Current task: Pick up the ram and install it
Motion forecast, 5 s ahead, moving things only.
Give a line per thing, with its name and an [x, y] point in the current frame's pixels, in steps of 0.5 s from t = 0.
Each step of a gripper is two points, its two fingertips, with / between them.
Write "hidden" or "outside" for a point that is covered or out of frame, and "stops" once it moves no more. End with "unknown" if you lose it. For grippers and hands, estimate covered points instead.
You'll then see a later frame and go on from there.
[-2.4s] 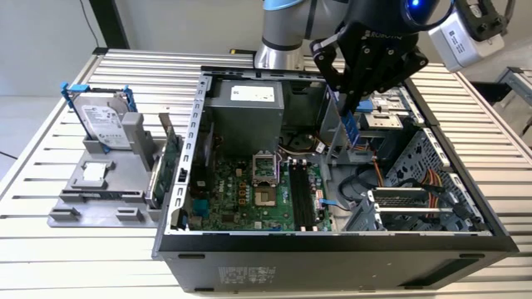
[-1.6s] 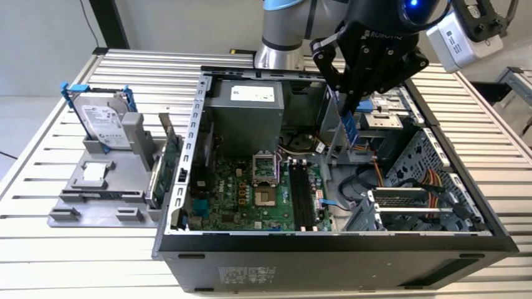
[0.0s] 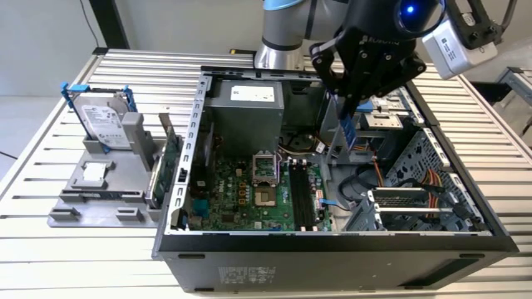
blue RAM stick: [343, 115] [343, 117] [343, 119] [343, 120] [343, 121] [343, 121] [341, 123] [341, 125] [340, 127] [339, 129] [338, 131]
gripper: [344, 114]/[344, 114] [343, 116]/[343, 116] [343, 117]/[343, 117] [342, 119]/[342, 119] [342, 120]/[342, 120] [342, 121]/[342, 121] [341, 123]/[341, 123] [340, 125]/[340, 125] [340, 127]/[340, 127] stops

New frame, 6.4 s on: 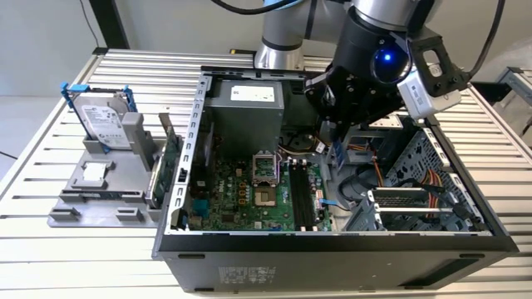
blue RAM stick: [336, 138] [334, 142] [334, 144] [333, 145] [332, 146] [332, 147] [332, 149] [332, 150] [332, 153] [331, 155] [330, 159]
gripper: [336, 137]/[336, 137] [335, 141]/[335, 141] [334, 143]/[334, 143] [334, 144]/[334, 144] [334, 144]/[334, 144] [334, 145]/[334, 145] [333, 146]/[333, 146] [332, 147]/[332, 147] [332, 150]/[332, 150] [331, 152]/[331, 152] [329, 155]/[329, 155]

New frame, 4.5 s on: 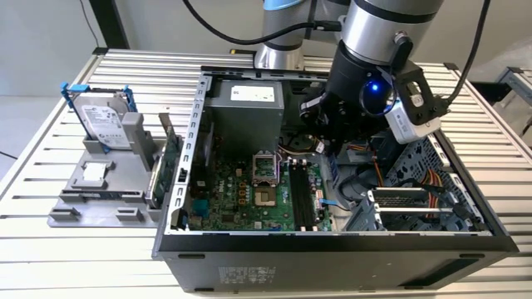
blue RAM stick: [331, 155] [330, 159] [328, 162] [327, 165] [326, 168] [325, 171] [324, 174] [322, 177] [321, 180] [321, 182] [320, 184]
gripper: [331, 152]/[331, 152] [329, 155]/[329, 155] [328, 158]/[328, 158] [327, 161]/[327, 161] [326, 163]/[326, 163] [325, 166]/[325, 166] [324, 169]/[324, 169] [323, 171]/[323, 171] [322, 174]/[322, 174] [321, 176]/[321, 176] [320, 178]/[320, 178]

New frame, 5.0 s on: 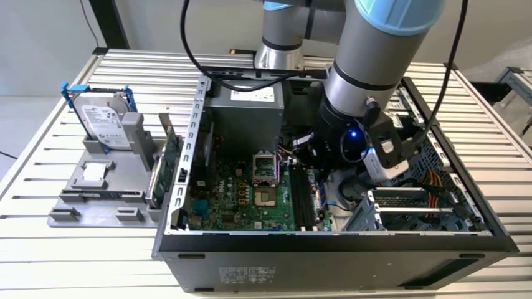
blue RAM stick: [320, 184] [319, 186] [319, 188] [318, 190] [318, 191] [318, 193] [318, 194] stops
gripper: [320, 178]/[320, 178] [320, 180]/[320, 180] [319, 182]/[319, 182] [318, 184]/[318, 184] [318, 185]/[318, 185] [318, 186]/[318, 186] [317, 188]/[317, 188] stops

